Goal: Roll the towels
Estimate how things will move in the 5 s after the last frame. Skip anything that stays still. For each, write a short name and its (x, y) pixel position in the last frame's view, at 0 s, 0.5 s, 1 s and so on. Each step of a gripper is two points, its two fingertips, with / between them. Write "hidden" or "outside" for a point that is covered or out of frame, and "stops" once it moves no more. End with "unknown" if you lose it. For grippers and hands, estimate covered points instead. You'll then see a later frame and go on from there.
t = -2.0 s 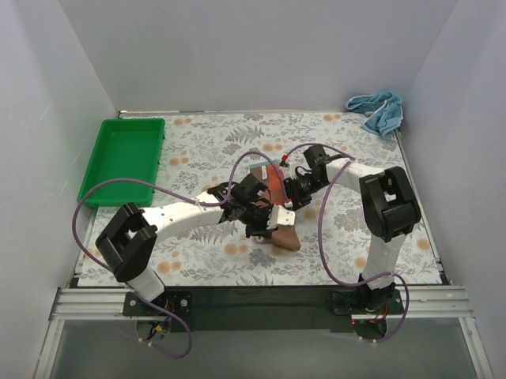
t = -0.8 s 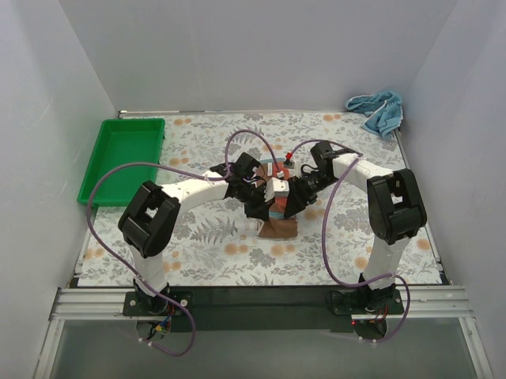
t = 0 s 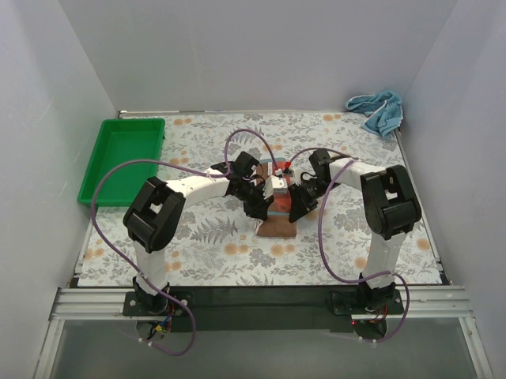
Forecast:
orange and brown towel: (275, 198) (274, 198) (274, 199) (274, 201) (274, 207) (274, 205) (274, 205) (274, 208) (274, 213) stops
robot's left gripper: (266, 216)/(267, 220) (260, 205)/(261, 224) (272, 223)/(268, 238) (274, 230)/(273, 234) (270, 235)/(270, 237) (270, 235)/(271, 236) (270, 234)/(270, 236) (263, 228)/(264, 234) (234, 202)/(238, 215) (261, 230)/(256, 247) (268, 233)/(264, 244)
robot's right gripper: (290, 221)/(292, 220) (290, 221)/(292, 221) (290, 221)/(292, 220) (288, 213)/(294, 211) (315, 194)/(324, 184) (292, 232)/(295, 218) (280, 237)/(280, 225) (278, 237)/(278, 235) stops

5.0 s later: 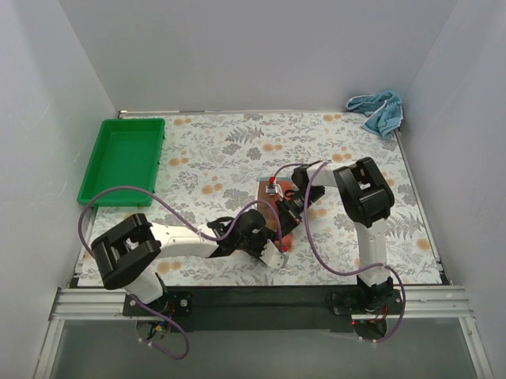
robot's left gripper: (268, 233)/(264, 244) (272, 242)/(270, 247) (273, 241)/(272, 245) (272, 240)/(272, 243) (271, 239)/(271, 242) (249, 216)/(252, 229) (250, 218)/(249, 242) (265, 224)/(259, 247) (266, 231)/(264, 238) (266, 241)/(265, 247) (266, 238)/(266, 242)
robot's right gripper: (277, 239)/(277, 238) (283, 213)/(287, 210) (311, 194)/(318, 182) (295, 239)/(296, 218) (288, 243)/(287, 236) (284, 238)/(284, 236) (278, 238)/(277, 236) (277, 238)/(277, 237) (277, 238)/(277, 237) (295, 189)/(300, 179) (304, 204)/(308, 189)

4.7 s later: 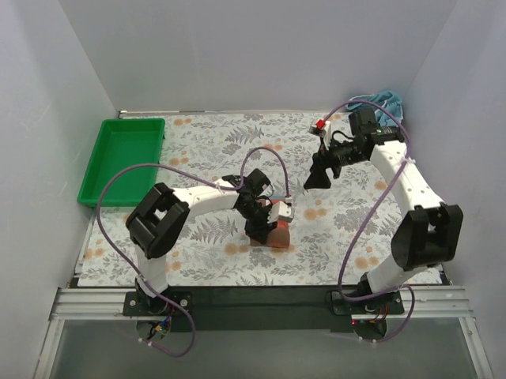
orange and brown towel: (270, 223) (270, 222) (270, 221) (268, 219) (267, 219) (267, 220) (267, 220) (268, 221) (268, 222) (268, 236) (267, 235)
robot's left gripper: (266, 239)/(265, 244) (266, 238)/(266, 240) (266, 237)/(266, 239) (253, 224)/(255, 233) (224, 189)/(230, 208) (252, 226)/(247, 250) (263, 220)/(258, 241) (267, 218)/(261, 241) (267, 230)/(265, 238) (267, 239)/(266, 247) (267, 236)/(267, 240)
robot's right gripper: (304, 186)/(310, 172) (286, 238)/(286, 215) (275, 243)/(274, 226) (273, 236)/(273, 233) (271, 233)/(271, 231) (269, 234)/(269, 233) (271, 235)/(271, 235) (271, 238)/(271, 238) (271, 239)/(272, 238) (298, 176)/(305, 166) (305, 209)/(310, 190)

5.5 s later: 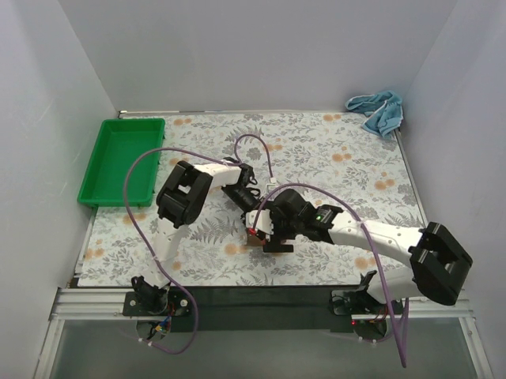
orange and brown towel: (266, 234) (266, 234) (266, 234) (265, 231) (264, 231) (264, 231) (264, 231) (204, 180) (145, 129) (145, 146) (149, 140)
robot's left gripper: (264, 237)/(264, 239) (262, 236)/(262, 238) (239, 214)/(242, 223) (222, 189)/(227, 211) (258, 215)/(251, 240) (265, 221)/(259, 241) (263, 226)/(261, 236) (238, 213)/(241, 220) (140, 131)/(148, 133) (140, 151)/(148, 152) (146, 146)/(153, 146)
robot's right gripper: (275, 243)/(274, 215) (268, 236)/(267, 234) (270, 236)/(270, 234) (269, 233)/(269, 232) (268, 231)/(268, 231) (267, 231)/(268, 231) (277, 212)/(282, 215) (308, 194)/(315, 191) (312, 194)/(321, 192) stops

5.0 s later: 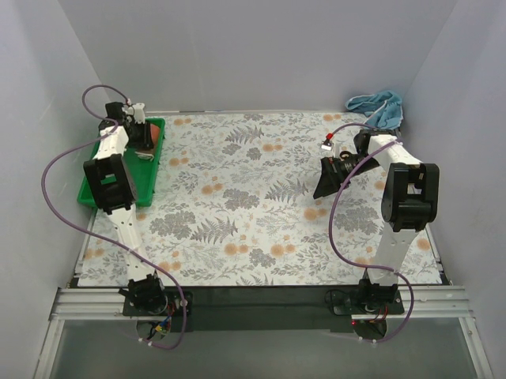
blue towel: (379, 111) (379, 111) (379, 111) (379, 111) (379, 111) (379, 111) (367, 120) (310, 166) (286, 186) stops
robot's left gripper: (146, 146)/(153, 146) (146, 143)/(158, 143) (134, 137)/(157, 138) (139, 95)/(168, 109) (172, 132)/(196, 144) (179, 144)/(201, 153) (180, 145)/(202, 153) (180, 143)/(201, 154) (201, 183)/(215, 196) (213, 185)/(225, 198) (248, 212)/(255, 224)
robot's right gripper: (314, 197)/(323, 195) (313, 197)/(322, 195) (315, 190)/(325, 187) (344, 138)/(366, 128) (368, 122)/(393, 118) (372, 130)/(394, 126) (378, 134)/(379, 134) (308, 163)/(309, 162) (296, 204)/(303, 195) (298, 204)/(310, 200) (302, 195)/(303, 195)

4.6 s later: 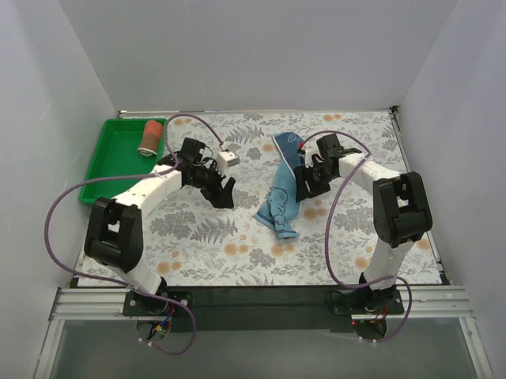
blue towel: (285, 186) (290, 188) (306, 196) (305, 201) (294, 201) (281, 200) (268, 198) stops
robot's left gripper: (225, 194)/(234, 206) (255, 208)/(262, 220) (269, 206)/(273, 214) (277, 209)/(278, 211) (236, 185)/(237, 187) (211, 169)/(218, 183) (219, 199)/(222, 216) (222, 210)/(223, 231) (227, 217)/(227, 238) stops
robot's right gripper: (297, 200)/(309, 197) (312, 191)/(313, 191) (328, 205)/(329, 205) (321, 203)/(321, 203) (286, 214)/(289, 213) (307, 160)/(315, 157) (301, 142)/(314, 139) (294, 152)/(306, 148) (299, 152)/(302, 151) (295, 151)/(309, 144) (301, 156)/(302, 156)

